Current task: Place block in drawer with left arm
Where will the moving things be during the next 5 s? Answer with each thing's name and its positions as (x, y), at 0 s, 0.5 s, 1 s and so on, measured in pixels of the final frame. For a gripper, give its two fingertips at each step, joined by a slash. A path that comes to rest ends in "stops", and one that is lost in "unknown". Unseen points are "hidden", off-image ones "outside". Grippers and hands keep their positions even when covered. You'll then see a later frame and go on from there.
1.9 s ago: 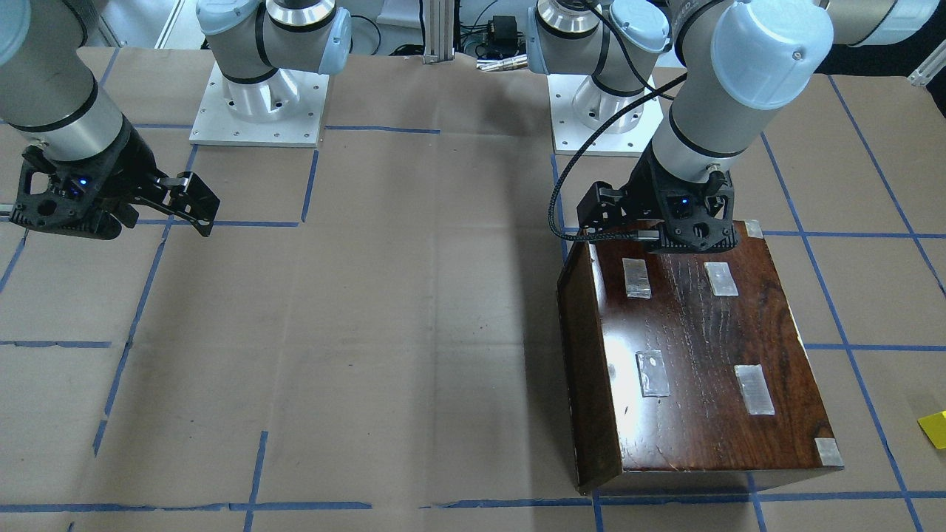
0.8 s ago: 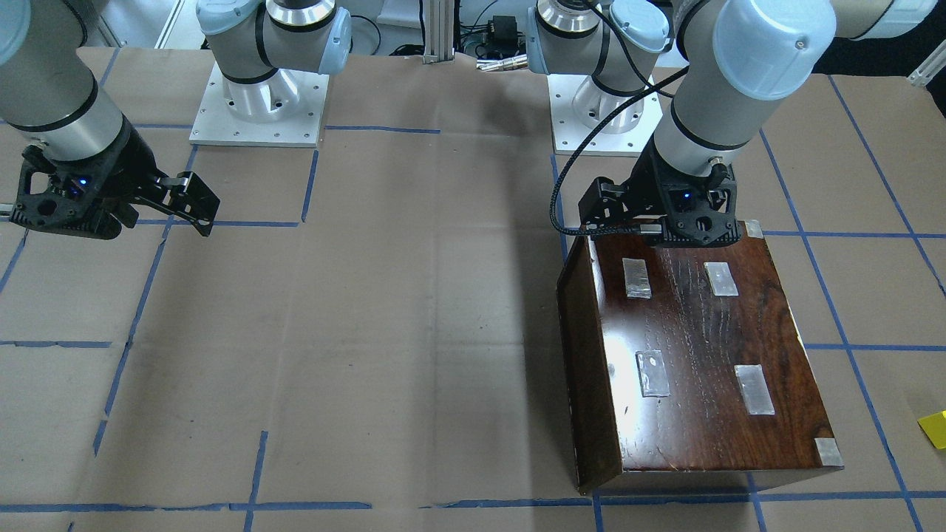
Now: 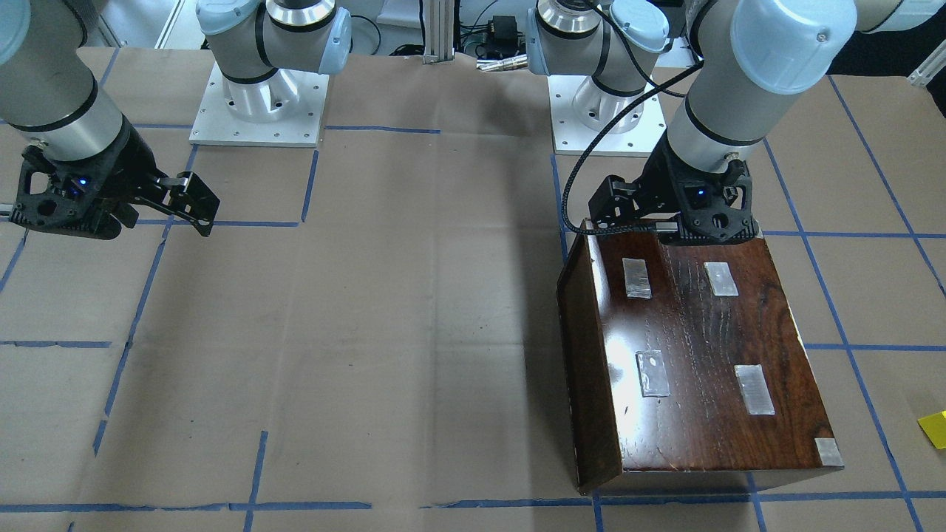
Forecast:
robot's left gripper: (669, 234)/(604, 234) (711, 240)/(647, 244) (802, 252)/(742, 256) (872, 274)/(820, 280) (865, 312)/(818, 316) (843, 338)/(801, 334) (840, 348)/(799, 344) (837, 356)/(797, 351) (832, 359)/(793, 355) (834, 366)/(795, 362) (836, 367)/(797, 363)

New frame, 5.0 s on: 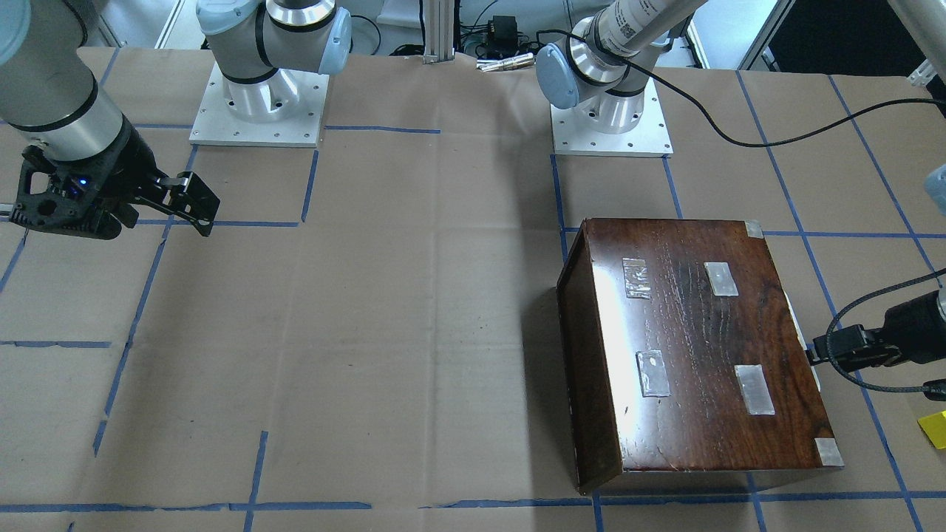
light wooden drawer: hidden hidden (778, 350) (791, 350) (803, 350) (814, 350) stops
robot's left gripper: (837, 367)/(797, 363) (856, 356)/(816, 354) (881, 350)/(841, 350) (897, 345)/(856, 347) (906, 339)/(865, 341) (919, 338)/(876, 339) (927, 335)/(885, 337) (944, 340)/(901, 341) outside/(928, 368) outside/(942, 407) outside/(940, 430)

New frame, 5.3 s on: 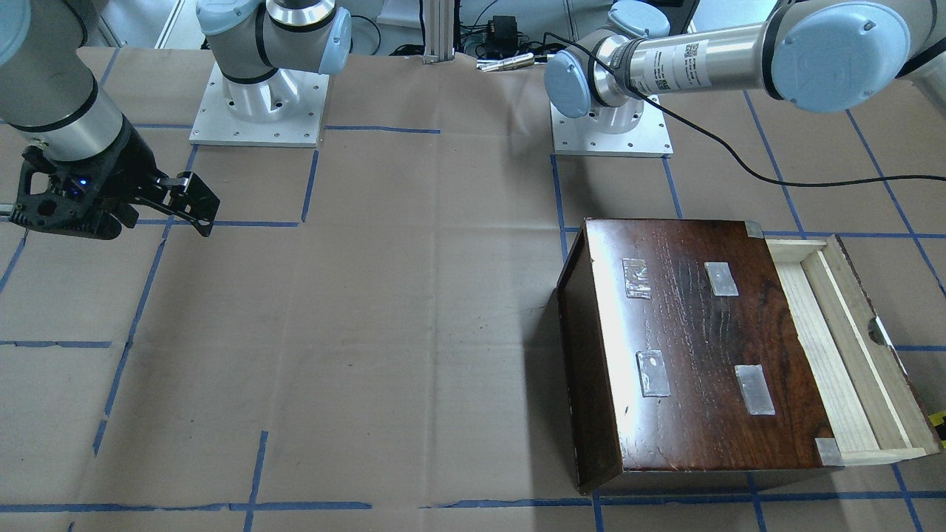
yellow block: (936, 430) (936, 429) (936, 427) hidden hidden hidden hidden hidden (825, 318) (826, 328) (822, 329)
robot's left gripper: outside/(938, 434) outside/(945, 430) outside/(938, 430) outside/(931, 432) outside/(937, 429) outside (945, 276)/(910, 274) (855, 296)/(823, 293) (825, 323)/(795, 321) (825, 332)/(796, 331) (825, 334)/(796, 332)

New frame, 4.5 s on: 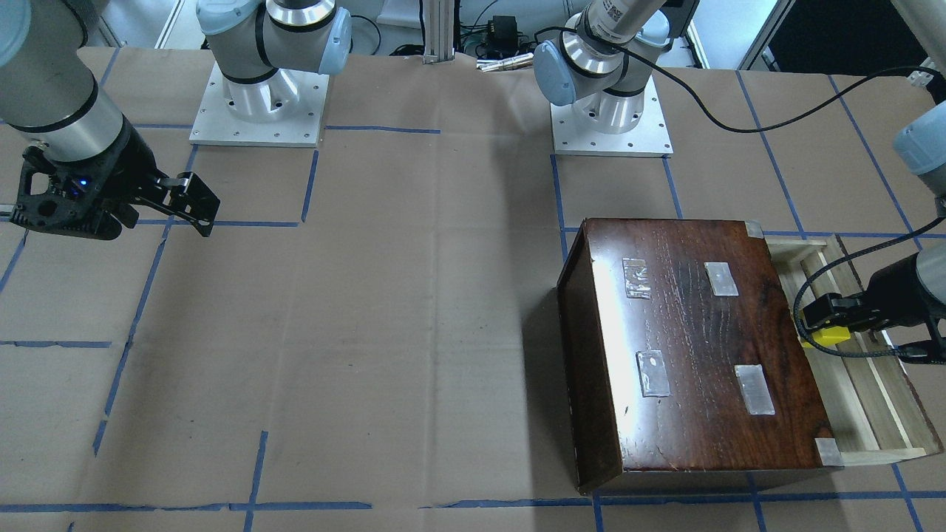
robot's left gripper: (825, 332)/(796, 330) (825, 334)/(796, 332) (833, 334)/(796, 332) (867, 325)/(815, 322) (856, 292)/(790, 289) (747, 236)/(681, 239) (675, 203)/(609, 201) stops

